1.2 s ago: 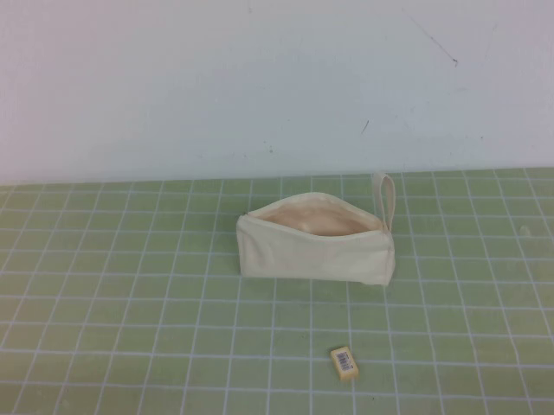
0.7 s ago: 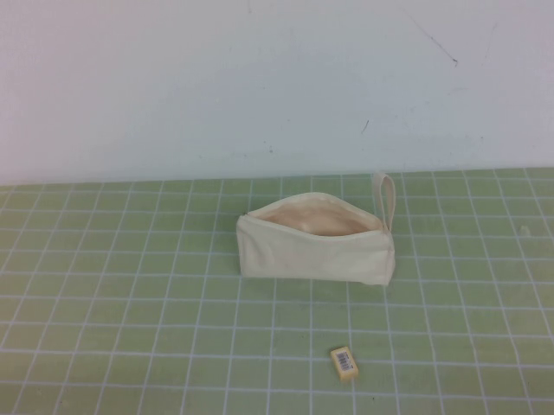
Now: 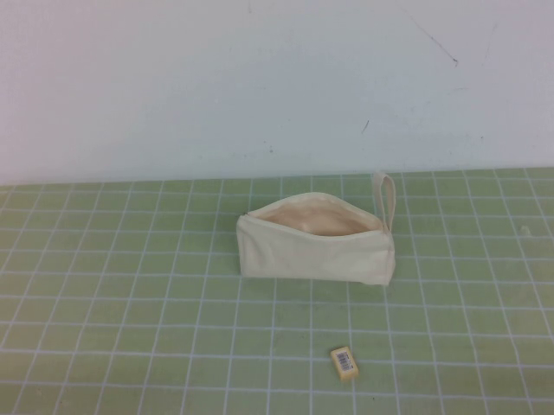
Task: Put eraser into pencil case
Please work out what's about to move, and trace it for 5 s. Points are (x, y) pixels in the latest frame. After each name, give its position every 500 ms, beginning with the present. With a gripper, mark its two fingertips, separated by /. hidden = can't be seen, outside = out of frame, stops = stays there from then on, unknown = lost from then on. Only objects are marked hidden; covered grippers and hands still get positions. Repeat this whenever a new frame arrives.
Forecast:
robot's right gripper: outside outside outside outside (452, 313)/(452, 313) (360, 379)/(364, 375) (320, 379)/(343, 357) (319, 373)/(339, 353) (322, 375)/(344, 352) (324, 377)/(334, 368) (311, 230)/(320, 218)

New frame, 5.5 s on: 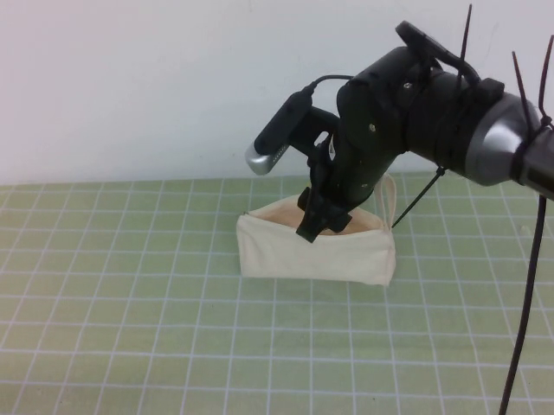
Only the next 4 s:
robot's right gripper: (318, 221)/(336, 195) (360, 127)/(362, 125) (451, 163)/(452, 163) outside outside outside outside outside outside

